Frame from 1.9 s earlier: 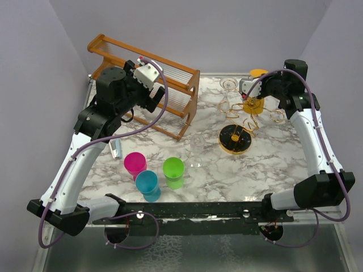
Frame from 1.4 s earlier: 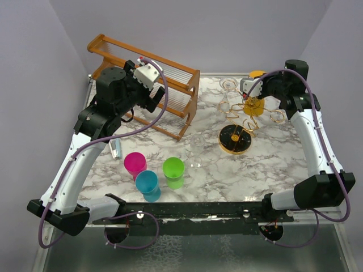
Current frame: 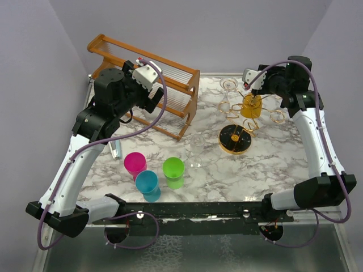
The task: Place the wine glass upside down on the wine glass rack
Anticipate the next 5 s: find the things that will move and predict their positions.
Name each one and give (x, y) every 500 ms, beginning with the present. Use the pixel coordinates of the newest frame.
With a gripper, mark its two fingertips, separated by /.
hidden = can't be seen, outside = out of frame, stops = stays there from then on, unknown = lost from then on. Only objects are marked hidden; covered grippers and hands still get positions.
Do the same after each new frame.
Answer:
robot's left gripper: (141, 77)/(160, 94) (141, 78)/(160, 94) (142, 78)/(161, 95) (142, 79)/(161, 96) (141, 79)/(160, 96) (143, 83)/(161, 99) (157, 102)/(171, 118) (183, 118)/(192, 130) (195, 129)/(199, 136) (197, 136)/(198, 138) (195, 137)/(195, 137)
robot's right gripper: (261, 81)/(265, 68) (261, 79)/(266, 67) (261, 82)/(265, 69) (263, 85)/(267, 72) (264, 84)/(270, 71) (267, 85)/(273, 72) (275, 75)/(289, 62) (271, 89)/(293, 73) (266, 95)/(287, 79) (266, 95)/(287, 80) (267, 94)/(291, 79)

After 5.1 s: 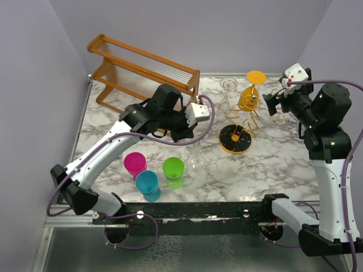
clear champagne flute: (194, 150) (188, 124) (193, 87) (201, 81) (203, 81) (204, 81) (204, 82) (242, 65) (290, 58) (313, 79) (304, 98)
robot's left gripper: (193, 136)/(193, 136) (178, 108)/(178, 109) (176, 73)/(176, 74) (184, 66)/(184, 67) (185, 65)/(185, 65) (186, 67)/(186, 68) (178, 68)/(186, 76) (157, 71)/(171, 84) (150, 81)/(168, 99) (150, 84)/(167, 103) (151, 86)/(168, 104)
robot's right gripper: (263, 94)/(287, 78) (240, 104)/(251, 89) (234, 99)/(240, 89) (233, 91)/(238, 87) (232, 89)/(235, 87) (233, 87)/(233, 87) (236, 83)/(237, 83) (268, 71)/(269, 71) (336, 64)/(338, 64) (362, 85)/outside (336, 91)/(337, 90)

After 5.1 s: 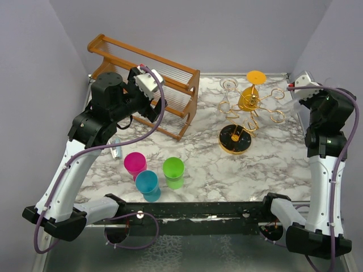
clear champagne flute: (301, 101) (286, 112) (275, 120) (270, 120) (267, 118) (266, 115) (269, 115) (272, 115) (271, 112) (269, 110) (269, 109)
robot's left gripper: (151, 86)/(168, 104) (151, 86)/(168, 104) (152, 86)/(168, 104) (151, 86)/(168, 104) (151, 86)/(167, 104) (152, 86)/(168, 104) (152, 86)/(168, 104) (152, 86)/(168, 105) (153, 87)/(168, 105) (152, 88)/(167, 107) (151, 96)/(165, 115)
robot's right gripper: (331, 92)/(332, 91) (306, 95)/(307, 94) (291, 97)/(292, 96) (282, 96)/(282, 94) (279, 94)/(279, 92) (278, 92)/(278, 90) (283, 91)/(284, 90) (288, 94)/(288, 92) (288, 98)/(288, 94) (289, 103)/(291, 94) (293, 110)/(300, 92)

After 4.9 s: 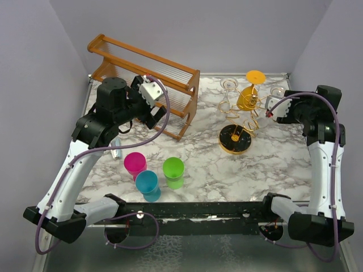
green wine glass: (174, 172) (174, 172) (174, 172) (174, 172) (177, 167) (182, 158) (186, 135) (188, 90) (195, 71) (199, 67) (200, 70)
robot's left gripper: (151, 94)/(165, 113) (154, 113)/(164, 131) (165, 139)/(170, 156) (172, 153)/(174, 164) (175, 161)/(175, 163) (181, 155)/(181, 155) (180, 124)/(180, 124) (171, 71)/(171, 71) (181, 58)/(181, 59) (182, 56)/(182, 57) (184, 60)/(185, 60)
robot's right gripper: (292, 109)/(298, 93) (293, 106)/(308, 85) (286, 98)/(305, 77) (277, 101)/(296, 80) (268, 104)/(285, 82) (262, 87)/(277, 72) (246, 81)/(257, 70) (229, 85)/(235, 76) (224, 81)/(227, 76) (225, 75)/(228, 73) (225, 72)/(227, 71)

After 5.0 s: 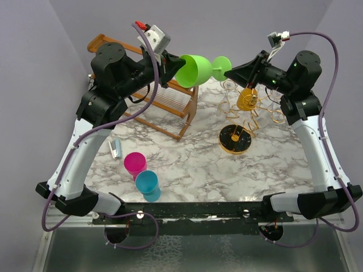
green wine glass: (200, 70) (202, 70) (209, 66) (222, 105) (235, 142) (249, 150) (258, 141) (257, 131) (260, 130) (264, 129) (266, 130)
robot's left gripper: (184, 60)/(185, 60) (185, 61)/(187, 63) (158, 60)/(176, 78) (138, 60)/(164, 78) (139, 63)/(164, 81) (141, 64)/(166, 82) (145, 65)/(169, 82) (146, 65)/(169, 83) stops
robot's right gripper: (225, 72)/(227, 71) (226, 69)/(227, 69) (237, 63)/(238, 62) (248, 84)/(249, 83) (258, 117)/(258, 116) (273, 131)/(274, 130) (280, 124)/(281, 123) (276, 112)/(277, 111) (278, 108)/(279, 107) (281, 110)/(281, 109) (284, 114)/(285, 113)

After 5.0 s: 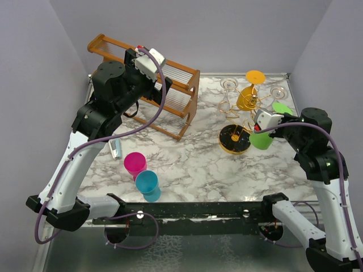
green wine glass: (266, 130) (268, 132) (271, 132) (271, 129) (271, 127) stops
robot's left gripper: (149, 65)/(171, 83) (149, 65)/(172, 83) (149, 65)/(171, 83) (149, 64)/(171, 83) (149, 64)/(171, 83) (150, 66)/(172, 85) (150, 67)/(171, 86) (151, 69)/(172, 89) (164, 107)/(172, 131) (145, 132)/(151, 148) (133, 139)/(139, 151)
robot's right gripper: (284, 114)/(285, 113) (284, 116)/(285, 114) (283, 119)/(285, 115) (285, 120)/(287, 115) (284, 122)/(289, 114) (283, 126)/(290, 112) (276, 130)/(286, 111) (271, 124)/(286, 102) (261, 118)/(276, 97) (259, 120)/(274, 99) (259, 121)/(273, 100)

